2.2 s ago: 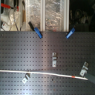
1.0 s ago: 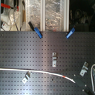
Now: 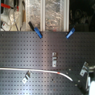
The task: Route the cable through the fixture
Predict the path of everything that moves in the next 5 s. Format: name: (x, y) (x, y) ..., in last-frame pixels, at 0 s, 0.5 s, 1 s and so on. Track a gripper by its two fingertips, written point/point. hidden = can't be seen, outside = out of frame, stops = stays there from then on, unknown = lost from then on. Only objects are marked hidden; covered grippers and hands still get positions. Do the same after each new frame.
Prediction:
white cable with red mark: (39, 71) (37, 70) (40, 73) (42, 73) (41, 72) stops
robot's right gripper: (80, 89)/(80, 88) (75, 89)/(76, 88) (85, 85)/(86, 84) (88, 77)/(89, 77) (84, 71)/(84, 70) (82, 68)/(82, 67) (82, 70)/(82, 69) (84, 72)/(84, 71) (84, 69)/(84, 68) (83, 70)/(83, 69) (83, 71)/(82, 70)

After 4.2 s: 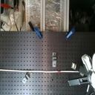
white cable with red mark: (42, 72) (41, 72) (41, 71) (41, 71) (40, 69) (41, 69) (40, 69) (40, 69) (40, 69) (40, 69) (39, 70)
robot's right gripper: (83, 69)/(83, 68) (83, 70)/(82, 69) (82, 70)/(82, 69) (80, 68)/(80, 67) (79, 68)/(79, 67) (81, 69)/(81, 69) (78, 67)/(78, 66) (79, 68)/(79, 67) (78, 68)/(78, 67) (78, 68)/(78, 67) (74, 71)/(74, 70)

